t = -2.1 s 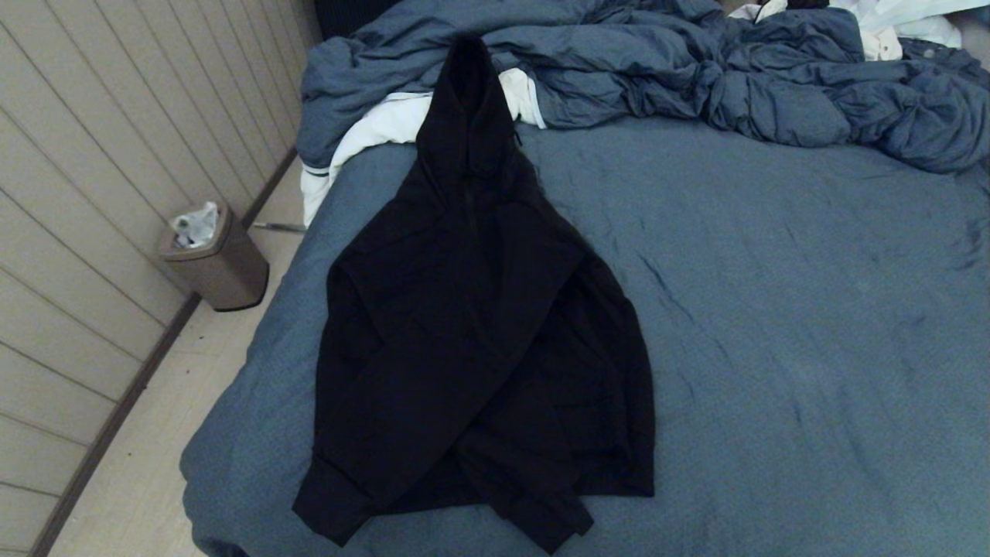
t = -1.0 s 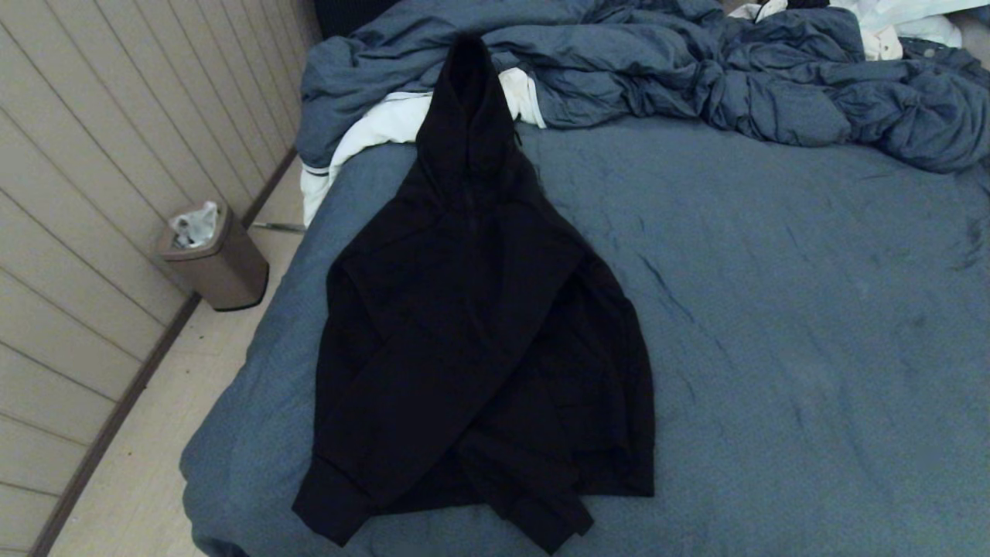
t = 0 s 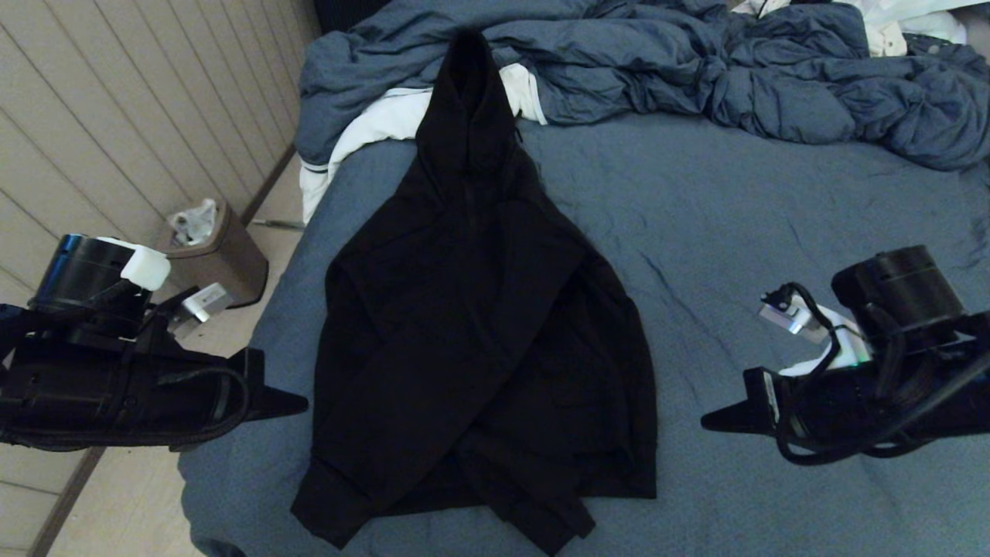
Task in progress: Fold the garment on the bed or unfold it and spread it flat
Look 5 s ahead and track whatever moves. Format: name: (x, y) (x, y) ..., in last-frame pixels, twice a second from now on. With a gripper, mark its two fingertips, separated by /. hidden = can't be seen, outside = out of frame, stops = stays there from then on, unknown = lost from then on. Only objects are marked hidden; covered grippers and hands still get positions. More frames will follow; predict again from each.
robot's left gripper: (302, 408)/(303, 407) (304, 402)/(305, 401) (297, 411)/(336, 391) (302, 423)/(355, 395) (310, 428)/(369, 397) (310, 433)/(371, 400) (310, 435)/(372, 401) (310, 435)/(372, 401) (309, 436)/(372, 402) (302, 450)/(364, 409) (311, 452)/(372, 414)
robot's right gripper: (709, 430)/(710, 430) (711, 426)/(713, 426) (684, 431)/(720, 437) (619, 440)/(671, 442) (595, 440)/(653, 442) (589, 440)/(649, 441) (586, 436)/(648, 436) (599, 439)/(642, 437) (619, 432)/(623, 431) (625, 426)/(630, 426) (632, 416)/(637, 416)

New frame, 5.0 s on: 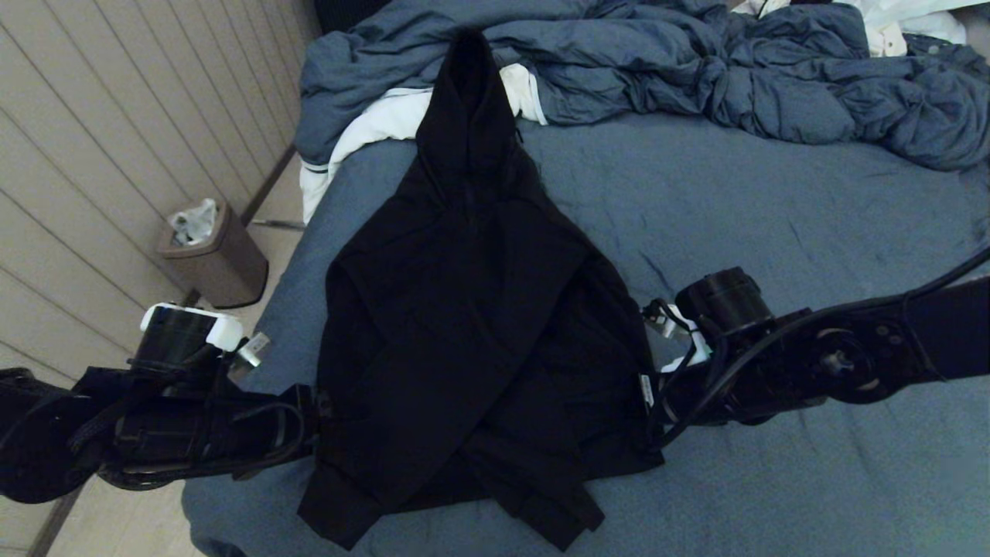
black hoodie: (480, 325) (480, 325) (481, 325) (484, 339) (503, 376) (523, 406) (522, 407) (518, 362) (514, 317) (516, 281) (516, 266)
robot's left gripper: (311, 452)/(372, 414) (337, 467)/(391, 436) (374, 453)/(377, 451) (375, 478)/(379, 476) (372, 525)/(376, 523) outside outside (376, 482)/(380, 480) (367, 333)/(371, 330) (389, 266)/(392, 263) (399, 237)/(402, 235)
robot's right gripper: (632, 416)/(637, 416) (630, 411)/(634, 411) (630, 411)/(634, 411) (648, 425)/(653, 425) (709, 502)/(714, 501) outside outside (736, 508)/(741, 506) (688, 359)/(693, 359) (649, 254)/(653, 255) (625, 232)/(628, 233)

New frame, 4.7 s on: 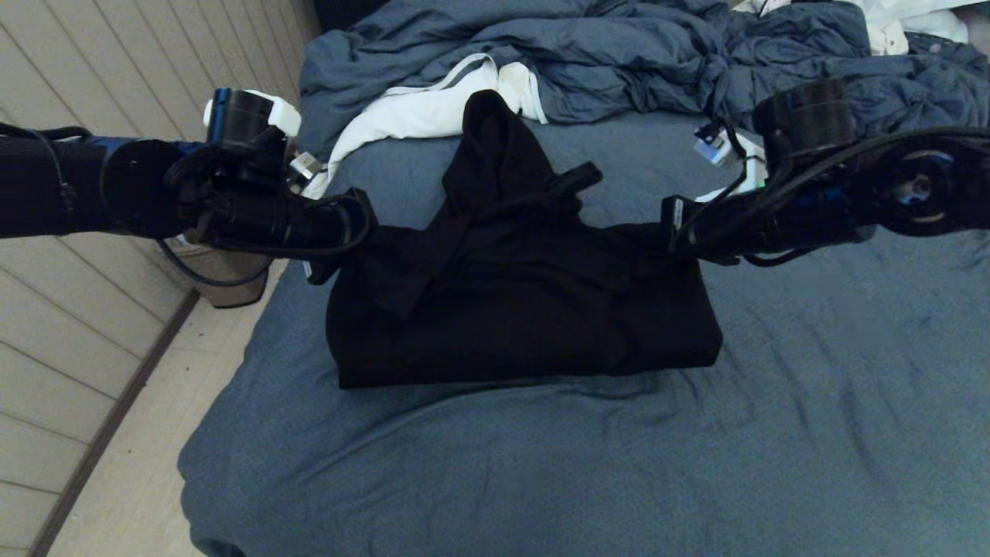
robot's left gripper: (393, 251)/(396, 249) (397, 229)/(399, 226) (385, 237)/(404, 222) (329, 214)/(362, 176) (288, 224)/(326, 178) (335, 231)/(336, 230) (333, 279)/(334, 278) (361, 311)/(363, 310) (356, 328)/(358, 327) (335, 320)/(358, 308) (338, 333)/(384, 309)
robot's right gripper: (637, 245)/(641, 246) (624, 227)/(628, 228) (619, 225)/(628, 227) (607, 205)/(644, 215) (618, 186)/(660, 198) (660, 197)/(662, 197) (674, 246)/(676, 246) (676, 287)/(678, 287) (668, 278)/(670, 278) stops

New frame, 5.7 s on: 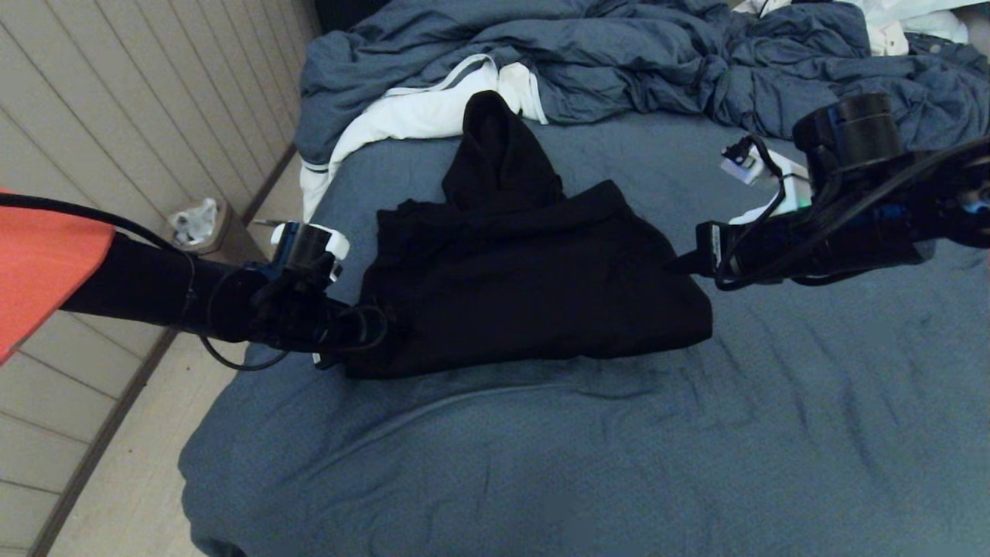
black hoodie: (520, 263) (520, 263) (520, 265) (520, 265) (520, 265) (520, 265) (517, 266) (514, 268) (512, 270) (514, 285) (517, 317)
robot's left gripper: (363, 359)/(416, 330) (386, 349)/(402, 340) (395, 341)/(399, 339) (396, 342)/(400, 340) (398, 345)/(402, 342) (398, 345)/(402, 343) (398, 346)/(402, 343) (398, 346)/(403, 344) (399, 345)/(403, 342) (405, 345)/(410, 343) (379, 378)/(385, 375)
robot's right gripper: (669, 274)/(671, 274) (669, 273)/(671, 273) (668, 277)/(670, 277) (664, 286)/(666, 286) (688, 275)/(689, 276) (682, 273)/(710, 283) (653, 306)/(694, 317) (613, 330)/(659, 343) (617, 335)/(638, 341) (627, 341)/(631, 342) (651, 381)/(655, 382)

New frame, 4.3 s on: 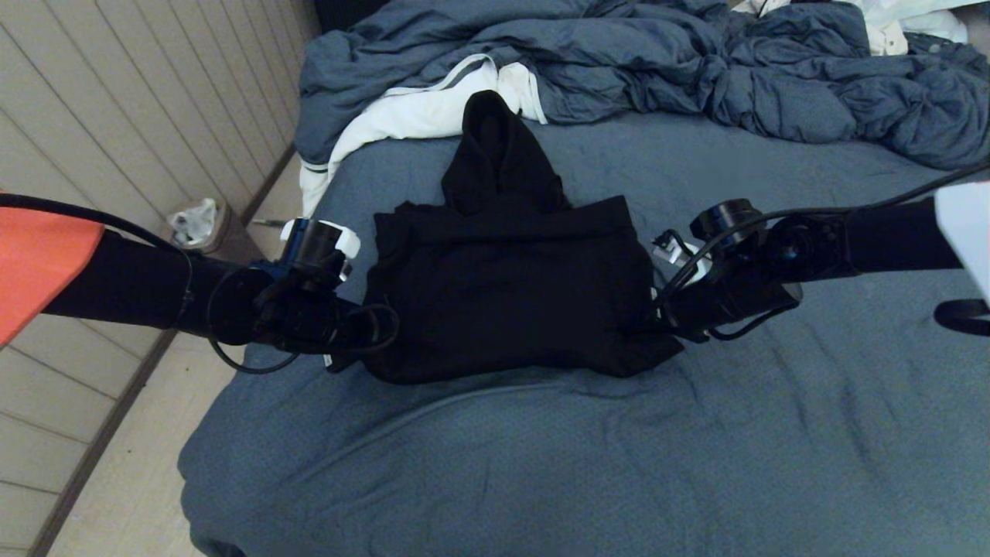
black hoodie: (512, 271) (516, 302) (526, 350) (540, 372) (537, 374) (532, 380) stops
robot's left gripper: (400, 345)/(404, 342) (397, 356)/(402, 353) (370, 430)/(376, 427) (364, 453)/(375, 448) (328, 428)/(379, 401) (292, 360)/(350, 314) (302, 368)/(365, 319) (306, 377)/(370, 328) (310, 329)/(372, 277) (332, 270)/(364, 242) (388, 225)/(389, 224)
robot's right gripper: (624, 338)/(628, 339) (636, 360)/(639, 361) (680, 418)/(684, 419) (702, 450)/(706, 451) (701, 453)/(705, 453) (702, 456)/(707, 455) (684, 449)/(720, 446) (692, 426)/(740, 420) (701, 325)/(753, 325) (679, 241)/(712, 250) (647, 239)/(692, 255)

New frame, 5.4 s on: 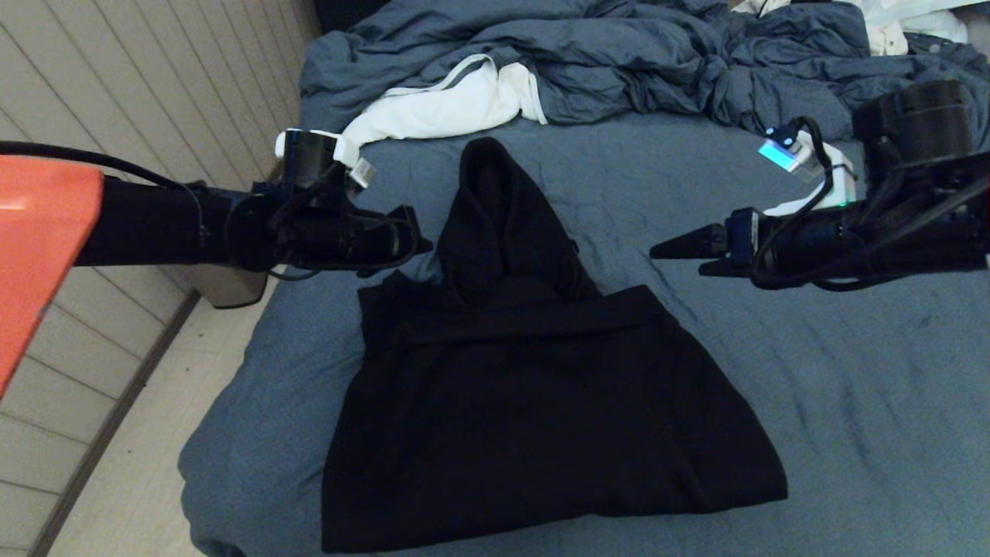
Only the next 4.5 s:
robot's left gripper: (432, 247)/(433, 246) (442, 258)/(467, 246) (430, 252)/(471, 238) (449, 259)/(493, 246) (473, 251)/(475, 251) (466, 237)/(467, 236) (480, 240)/(482, 239) (489, 245)/(491, 244) (500, 245)/(502, 244) (502, 256)/(504, 255)
robot's right gripper: (653, 258)/(704, 274) (680, 282)/(734, 297) (691, 297)/(743, 307) (687, 306)/(738, 313) (683, 310)/(734, 315) (684, 296)/(734, 303) (638, 227)/(690, 241) (565, 227)/(619, 236) (552, 231)/(607, 238) (542, 225)/(597, 232)

